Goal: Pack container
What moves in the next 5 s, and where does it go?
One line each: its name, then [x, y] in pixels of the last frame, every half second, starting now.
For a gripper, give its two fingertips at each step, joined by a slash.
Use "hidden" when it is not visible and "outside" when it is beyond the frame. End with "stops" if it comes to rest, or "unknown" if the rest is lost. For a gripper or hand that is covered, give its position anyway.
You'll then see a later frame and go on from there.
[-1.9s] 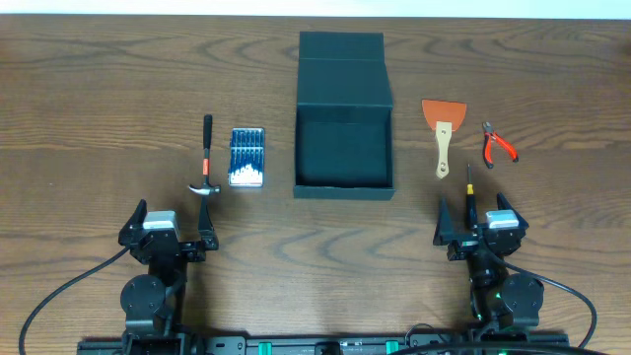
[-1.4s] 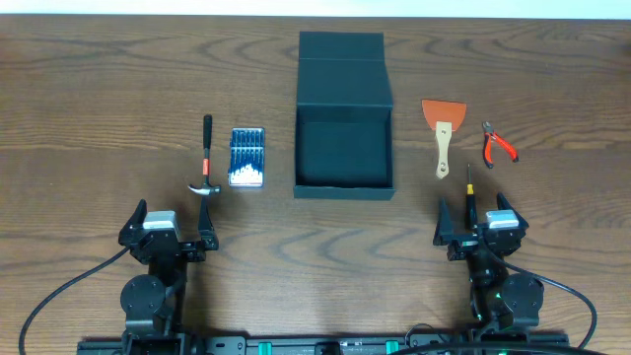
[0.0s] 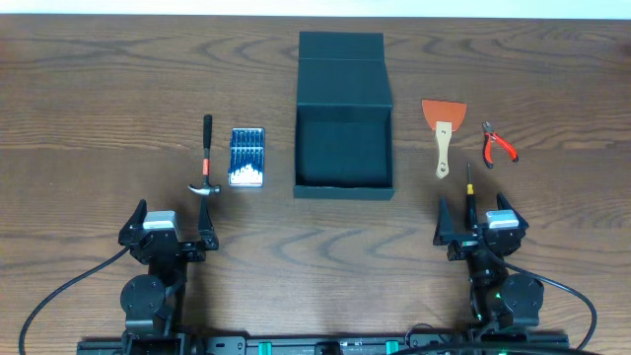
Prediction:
right gripper: [443, 198]/[500, 192] [443, 198]/[500, 192] [443, 198]/[500, 192] [443, 198]/[500, 192] [443, 198]/[500, 192] [446, 195]/[503, 192] [458, 155]/[517, 156] [462, 105]/[521, 106] [447, 112]/[501, 112] [433, 119]/[481, 117] [427, 123]/[473, 122]

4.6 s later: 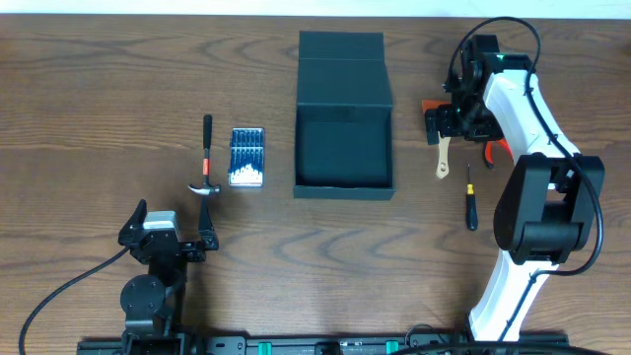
orange scraper with wooden handle: [444, 133] [444, 133] [444, 133] [444, 133] [444, 133] [444, 133] [443, 133] [442, 133] [447, 118] [433, 108] [390, 107]
right gripper: [430, 120]/[477, 118] [426, 124]/[472, 123] [423, 132]/[468, 131] [421, 138]/[465, 137] [427, 137]/[460, 136] [435, 138]/[451, 137] [438, 139]/[448, 138] [438, 139]/[448, 138] [442, 122]/[453, 121] [429, 113]/[439, 111] [388, 113]/[398, 108]

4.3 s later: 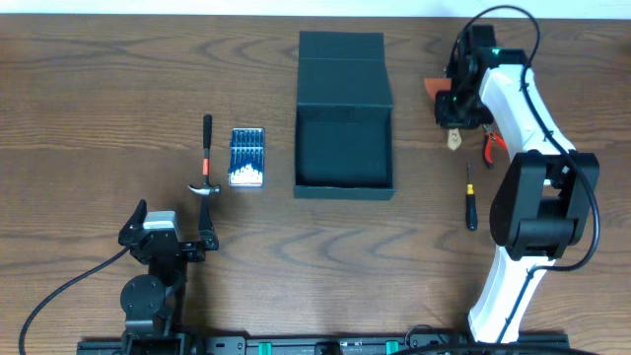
orange scraper with wooden handle: [450, 108] [407, 107] [365, 106] [342, 114] [344, 134] [344, 147] [340, 148] stops
right gripper: [445, 112]/[456, 111] [404, 113]/[415, 109] [364, 114]/[374, 107] [343, 122]/[351, 114] [345, 142]/[353, 134] [346, 154]/[353, 146] [343, 154]/[349, 147] [339, 155]/[346, 147] [336, 132]/[359, 113] [409, 79]/[471, 71] [502, 81]/[562, 90]

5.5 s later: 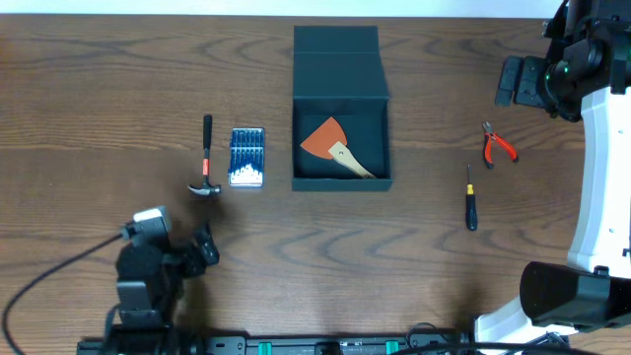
left gripper: [148, 227]/[205, 220] [158, 201]/[212, 193] [167, 177]/[218, 171] [174, 169]/[223, 167] [178, 171]/[226, 170] [181, 170]/[226, 169] stops

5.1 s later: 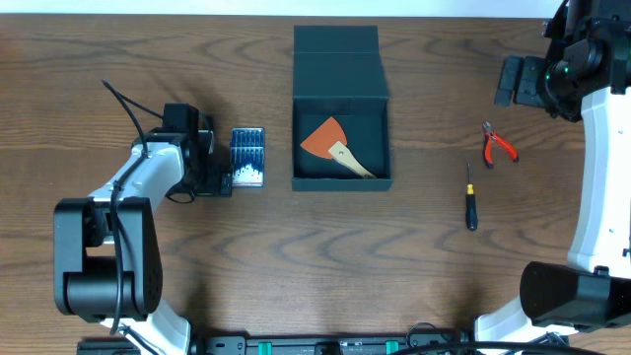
small claw hammer: [206, 158] [206, 158] [206, 158] [206, 158] [207, 159] [207, 159] [203, 153] [199, 145] [212, 131] [260, 118] [294, 116]
left gripper: [183, 167]/[228, 167] [184, 166]/[228, 166] [192, 166]/[220, 166] [198, 167]/[215, 167] [202, 167]/[212, 167] [203, 168]/[211, 168] [200, 163]/[207, 163] [195, 156]/[203, 156] [207, 143]/[215, 143] [253, 130]/[261, 132] [285, 127]/[293, 130]

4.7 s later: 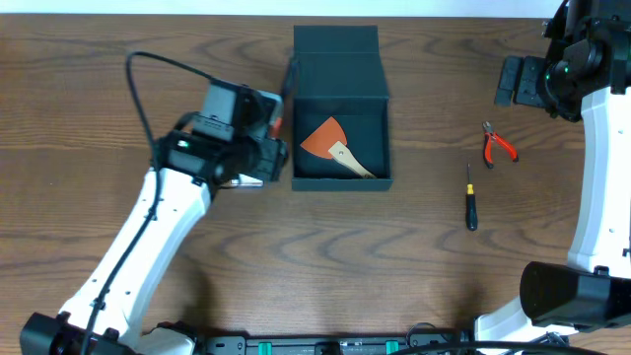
small claw hammer: [279, 112] [303, 118] [328, 124] [338, 128] [338, 130] [339, 132] [339, 132] [336, 134] stops
left gripper: [271, 124]/[279, 127] [294, 129]/[302, 133] [317, 134]/[324, 138] [327, 137]/[334, 141] [328, 138]/[335, 142] [329, 139]/[336, 143] [329, 139]/[336, 143] [327, 141]/[334, 145] stops

